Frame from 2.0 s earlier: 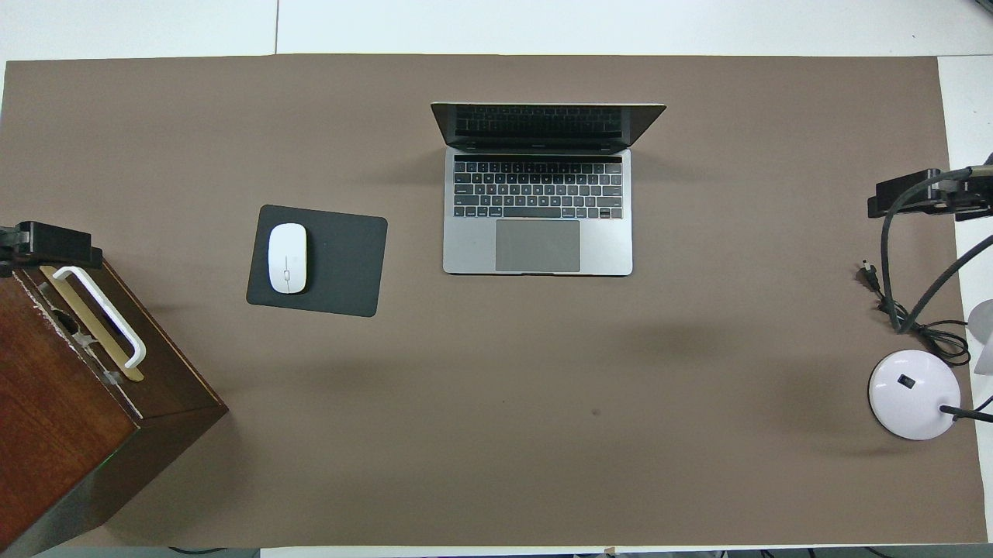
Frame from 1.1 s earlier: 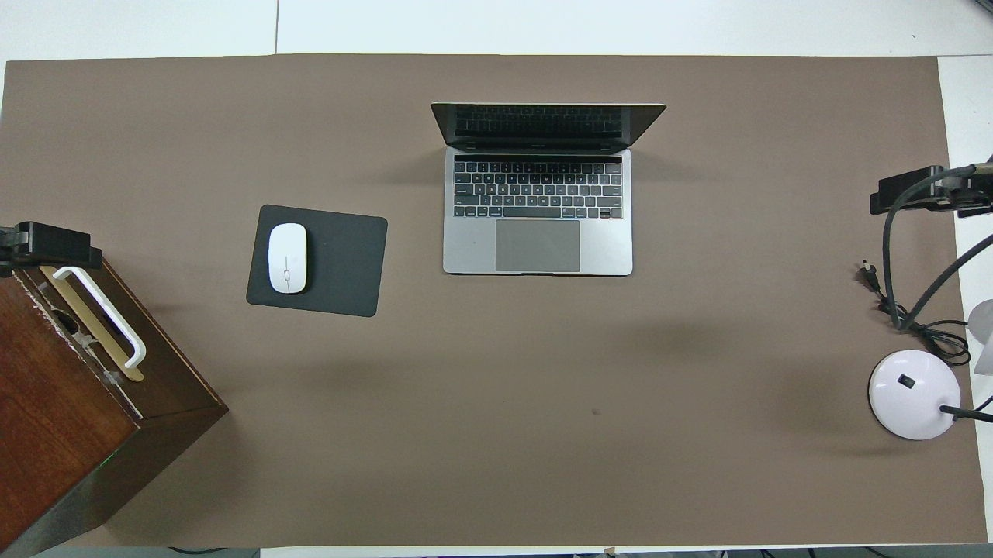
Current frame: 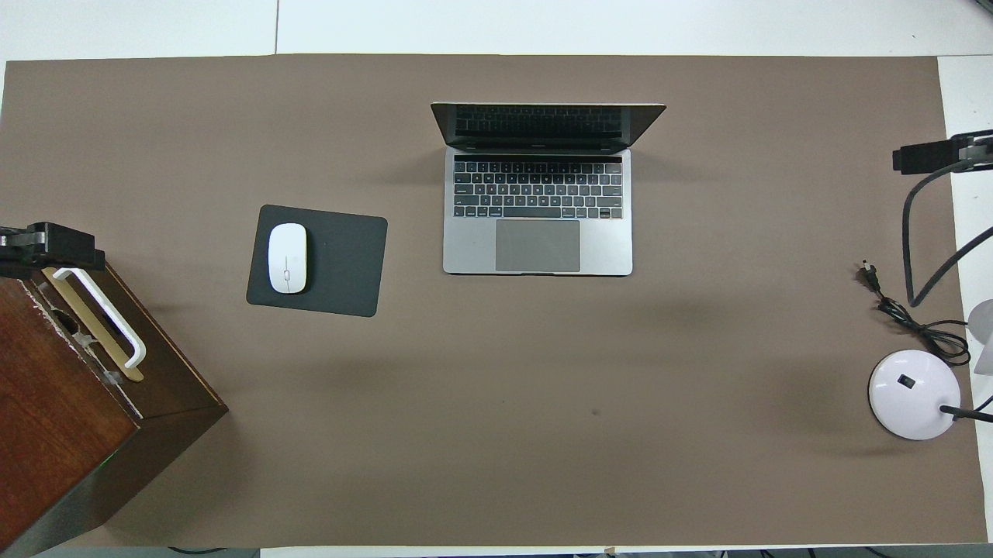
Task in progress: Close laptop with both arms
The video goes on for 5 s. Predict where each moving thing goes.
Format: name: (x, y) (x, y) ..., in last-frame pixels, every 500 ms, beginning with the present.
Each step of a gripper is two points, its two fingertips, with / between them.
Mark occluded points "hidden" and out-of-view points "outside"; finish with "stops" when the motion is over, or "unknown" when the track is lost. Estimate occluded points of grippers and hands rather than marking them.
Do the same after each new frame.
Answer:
robot's left gripper: (95, 259)/(20, 267) (61, 240)/(59, 241) (108, 194)/(107, 194) (217, 186)/(216, 186) (349, 235)/(348, 234) (416, 255)/(416, 255) (457, 275)/(456, 274) (462, 272)/(461, 272) (460, 265)/(460, 265) (463, 260)/(462, 260) (459, 256)/(459, 256)
robot's right gripper: (985, 153)/(899, 163) (957, 38)/(874, 62) outside outside outside outside (579, 1)/(578, 0) (570, 16)/(569, 16) (548, 36)/(547, 36) (531, 72)/(530, 72) (519, 113)/(519, 113)

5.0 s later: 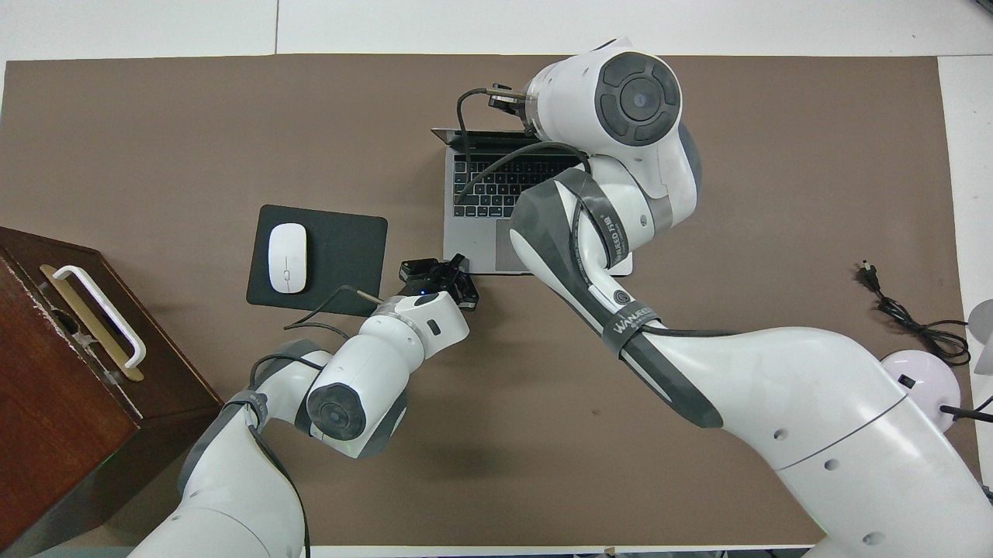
robot's left gripper: (459, 256)/(459, 256) (454, 252)/(453, 252) (454, 252)/(453, 252) (454, 252)/(453, 252) (454, 252)/(453, 252) (454, 252)/(454, 252) (454, 252)/(454, 252) (454, 252)/(454, 252) (445, 248)/(444, 248) (410, 243)/(410, 243) (345, 250)/(344, 250)
robot's right gripper: (519, 113)/(519, 113) (516, 151)/(515, 151) (532, 180)/(532, 180) (542, 204)/(542, 204) (552, 239)/(552, 239) (553, 250)/(553, 249) (553, 250)/(553, 250) (562, 244)/(561, 244) (686, 175)/(685, 175) (822, 110)/(821, 110) (936, 93)/(875, 104)

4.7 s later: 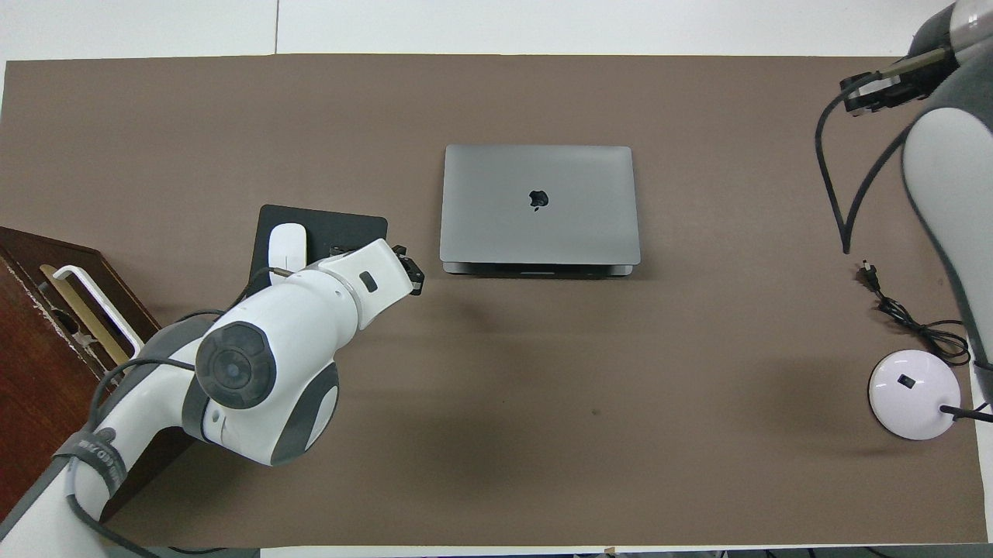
robot's left gripper: (399, 250)/(399, 249) (317, 252)/(315, 252) (255, 268)/(197, 262) (144, 256)/(66, 264) (102, 266)/(20, 277) (70, 273)/outside (78, 264)/outside stops
robot's right gripper: (873, 99)/(859, 103) (954, 105)/(874, 117) (984, 164)/(901, 164) (983, 181)/(899, 183) (989, 186)/(903, 188) (987, 186)/(901, 189) (981, 185)/(894, 189) (982, 186)/(896, 190) (983, 187)/(897, 190) (981, 205)/(895, 208) (982, 210)/(896, 213)

